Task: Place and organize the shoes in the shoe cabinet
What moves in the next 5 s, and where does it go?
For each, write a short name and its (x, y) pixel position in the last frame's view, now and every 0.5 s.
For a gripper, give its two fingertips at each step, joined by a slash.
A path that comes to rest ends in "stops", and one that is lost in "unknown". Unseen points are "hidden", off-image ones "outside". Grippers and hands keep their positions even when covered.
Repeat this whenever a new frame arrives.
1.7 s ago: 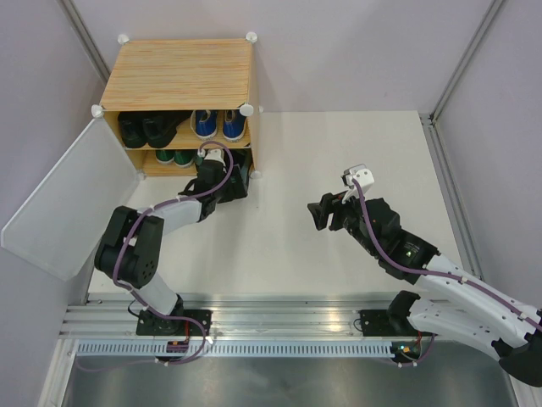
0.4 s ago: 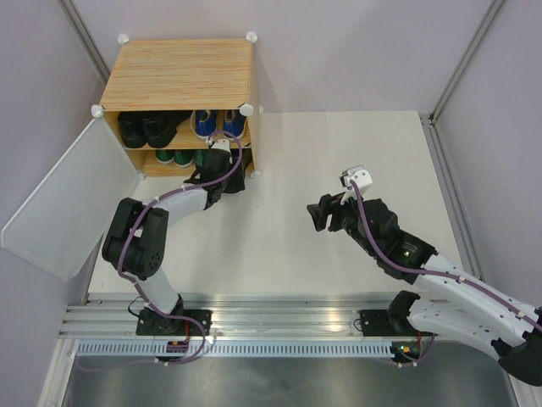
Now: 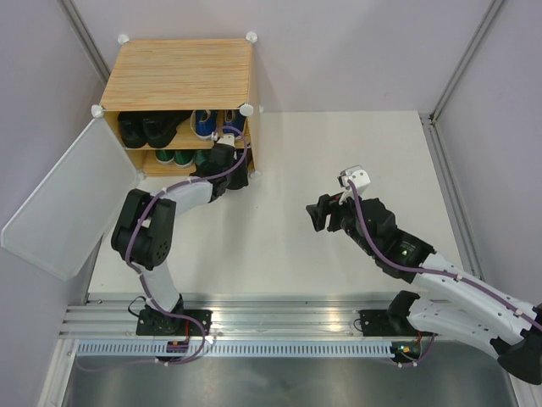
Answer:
robot's left gripper: (225, 178)/(245, 177) (227, 175)/(246, 174) (226, 176)/(250, 175) (223, 190)/(243, 187) (235, 195)/(236, 195) (247, 179)/(247, 179) (240, 200)/(240, 200) (251, 175)/(251, 175) (234, 178)/(234, 178) (186, 166)/(213, 165) (148, 192)/(181, 187)
robot's right gripper: (308, 206)/(329, 198) (307, 207)/(328, 199) (306, 207)/(327, 199) (306, 208)/(326, 199) (304, 209)/(325, 200) (303, 210)/(324, 201) (303, 210)/(323, 201) (302, 211)/(322, 202) (299, 207)/(303, 205) (249, 206)/(249, 206) (244, 208)/(244, 208)

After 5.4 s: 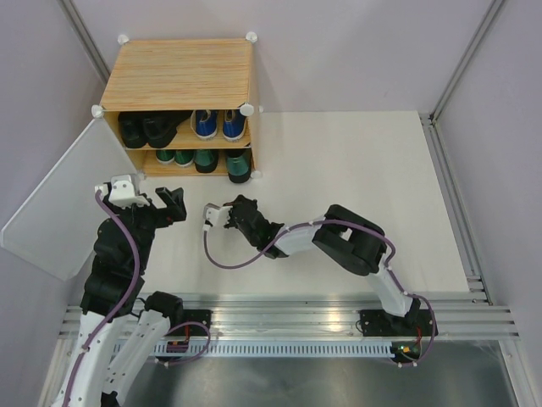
translucent white cabinet door: (74, 202) (74, 202) (74, 202) (74, 202) (74, 202) (74, 202) (74, 202) (76, 203) (94, 202) (132, 200) (147, 198)
robot's left gripper: (147, 192)/(180, 188) (148, 192)/(181, 188) (148, 192)/(181, 188) (150, 192)/(182, 188) (153, 190)/(185, 186) (153, 148)/(188, 142) (75, 136)/(109, 119) (43, 154)/(71, 130) (59, 175)/(81, 149) (115, 184)/(137, 163) (111, 177)/(136, 162)
robot's right gripper: (239, 195)/(239, 195) (230, 172)/(230, 172) (234, 188)/(234, 188) (226, 158)/(226, 158) (237, 181)/(237, 181) (277, 203)/(289, 193) (292, 203)/(307, 192) (287, 208)/(302, 197) stops

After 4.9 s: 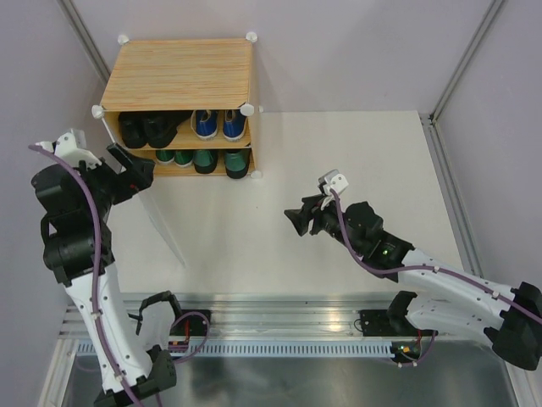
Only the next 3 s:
translucent white cabinet door: (147, 198) (147, 198) (168, 169) (184, 148) stops
robot's left gripper: (121, 174)/(150, 161) (90, 207)/(90, 207) (182, 189)/(182, 189) (191, 178)/(206, 168) (183, 176)/(208, 168) (179, 189)/(206, 188) (182, 191)/(209, 192)
robot's right gripper: (286, 211)/(302, 199) (282, 215)/(298, 204) (287, 213)/(303, 203) (291, 209)/(309, 199) (294, 200)/(319, 194) (331, 186)/(364, 188) (341, 189)/(373, 192)

